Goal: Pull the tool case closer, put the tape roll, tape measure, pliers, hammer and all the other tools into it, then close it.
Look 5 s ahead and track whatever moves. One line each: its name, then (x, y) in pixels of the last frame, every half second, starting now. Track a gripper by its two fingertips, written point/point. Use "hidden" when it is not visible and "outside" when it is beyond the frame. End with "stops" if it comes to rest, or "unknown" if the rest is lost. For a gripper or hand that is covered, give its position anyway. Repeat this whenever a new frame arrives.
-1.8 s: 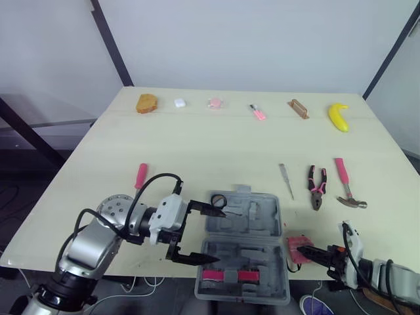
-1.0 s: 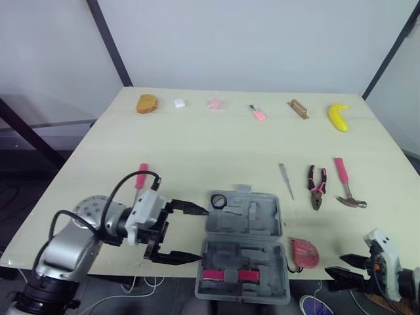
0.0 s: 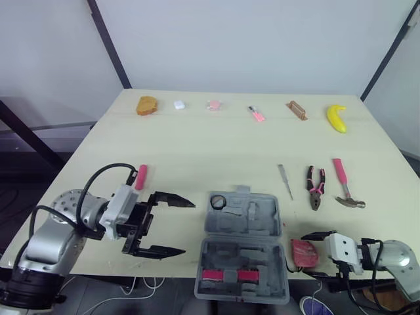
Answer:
pink tape measure: (305, 253) (292, 234) (279, 215) (273, 208) (270, 209) (265, 207) (266, 206) (266, 206) stops
left gripper: (196, 206)/(186, 251) (196, 204)/(189, 247) (195, 201)/(192, 243) (194, 198)/(195, 237) (193, 194)/(198, 230) (194, 196)/(197, 234) stops
right gripper: (302, 271)/(301, 238) (289, 250)/(288, 221) (276, 229)/(275, 203) (269, 220)/(269, 197) (266, 220)/(266, 198) (261, 218)/(261, 197) (267, 218)/(266, 195) (262, 207)/(265, 193) (259, 200)/(260, 195) (258, 202)/(260, 196) (258, 205)/(259, 199)

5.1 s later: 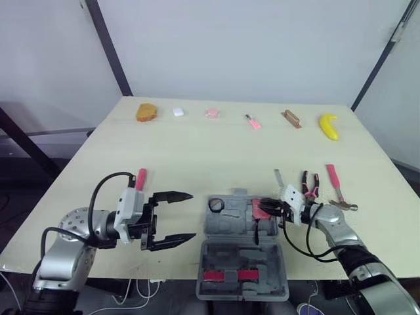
pink and black pliers: (316, 188) (316, 188) (316, 188) (316, 188) (316, 188) (316, 188) (316, 188) (316, 188) (316, 187) (295, 174) (255, 201)
left gripper: (194, 197)/(196, 234) (168, 202)/(179, 229) (136, 210)/(155, 227) (88, 226)/(115, 233) (102, 221)/(126, 231) (160, 194)/(175, 217) (202, 177)/(209, 211) (217, 177)/(222, 215) (216, 177)/(222, 215) (201, 182)/(204, 220) (179, 198)/(176, 238)
right gripper: (258, 206)/(259, 200) (286, 206)/(288, 201) (321, 212)/(328, 208) (370, 239)/(399, 233) (364, 233)/(393, 230) (327, 210)/(351, 208) (306, 195)/(325, 194) (311, 194)/(321, 194) (312, 194)/(322, 193) (298, 186)/(304, 181) (267, 209)/(268, 201)

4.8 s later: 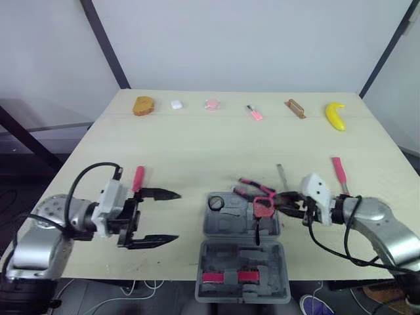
pink and black pliers: (261, 194) (247, 211) (237, 222) stops
left gripper: (182, 196)/(179, 237) (174, 200)/(172, 239) (171, 202)/(170, 240) (174, 202)/(173, 240) (175, 203)/(174, 240) (176, 203)/(176, 240) (176, 204)/(177, 242) (176, 207)/(178, 244) (158, 208)/(166, 238) (108, 216)/(131, 229) (90, 226)/(116, 234)
right gripper: (272, 203)/(274, 195) (258, 218)/(259, 210) (248, 226)/(248, 219) (242, 224)/(242, 217) (237, 218)/(237, 214) (232, 215)/(233, 212) (231, 219)/(232, 215) (232, 220)/(233, 217) (269, 212)/(270, 210) (345, 218)/(361, 216) (375, 236)/(403, 233)

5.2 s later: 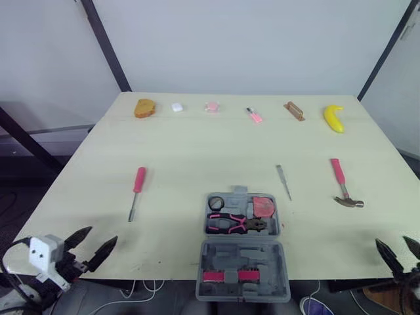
pink tape measure: (264, 207) (264, 207) (264, 207) (264, 207) (264, 207) (265, 206) (265, 199) (262, 192) (262, 187) stops
pink and black pliers: (237, 224) (237, 224) (237, 224) (237, 224) (237, 224) (237, 222) (237, 213) (236, 206) (236, 201) stops
grey tool case: (243, 247) (243, 247) (243, 247) (243, 247) (243, 247) (243, 245) (242, 235) (242, 228) (241, 220) (242, 218) (242, 216)
left gripper: (93, 226)/(118, 236) (160, 215)/(172, 240) (175, 222)/(183, 239) (191, 230)/(195, 239) (206, 238)/(206, 239) (210, 234)/(210, 235) (211, 223)/(211, 225) (211, 218)/(211, 219) (212, 211)/(212, 212) stops
right gripper: (375, 238)/(402, 236) (304, 227)/(319, 207) (295, 231)/(304, 217) (285, 236)/(290, 228) (275, 240)/(275, 239) (274, 238)/(274, 237) (274, 230)/(274, 229) (271, 221)/(271, 220) (270, 215)/(270, 214) (270, 213)/(270, 211) (271, 211)/(271, 209)

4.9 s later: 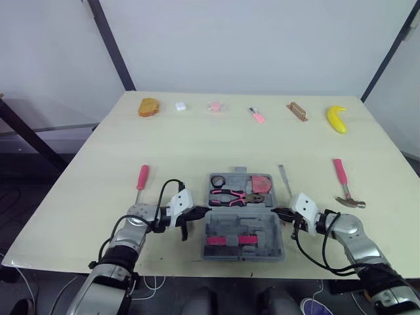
left gripper: (213, 208)/(213, 209) (214, 208)/(214, 209) (217, 208)/(217, 209) (218, 208)/(218, 209) (217, 209)/(217, 210) (216, 209)/(216, 210) (215, 210)/(215, 211) (215, 210)/(215, 211) (215, 210)/(215, 211) (212, 211)/(212, 212) (185, 213)/(189, 216)
right gripper: (270, 211)/(270, 209) (272, 211)/(272, 209) (275, 210)/(275, 209) (276, 210)/(276, 208) (275, 213)/(275, 211) (275, 212)/(275, 211) (273, 212)/(273, 211) (273, 212)/(273, 211) (273, 212)/(273, 210) (281, 212)/(281, 210) (308, 214)/(311, 212)

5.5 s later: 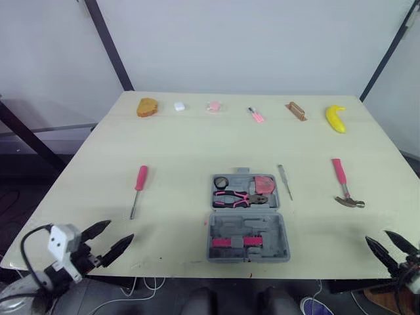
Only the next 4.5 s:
thin clear tester screwdriver: (285, 181) (285, 181) (285, 181) (285, 181) (285, 181) (286, 179) (288, 180) (289, 184) (291, 188) (293, 192)
left gripper: (111, 220)/(134, 234) (122, 209)/(142, 228) (133, 198)/(150, 222) (171, 186)/(182, 216) (195, 179)/(202, 213) (196, 174)/(203, 208) stops
right gripper: (366, 236)/(385, 230) (349, 222)/(371, 215) (333, 208)/(358, 200) (299, 194)/(322, 188) (276, 185)/(297, 180) (282, 181)/(290, 178) (286, 181)/(290, 179) (288, 186)/(291, 184) (289, 190)/(293, 188) (291, 194)/(295, 192)

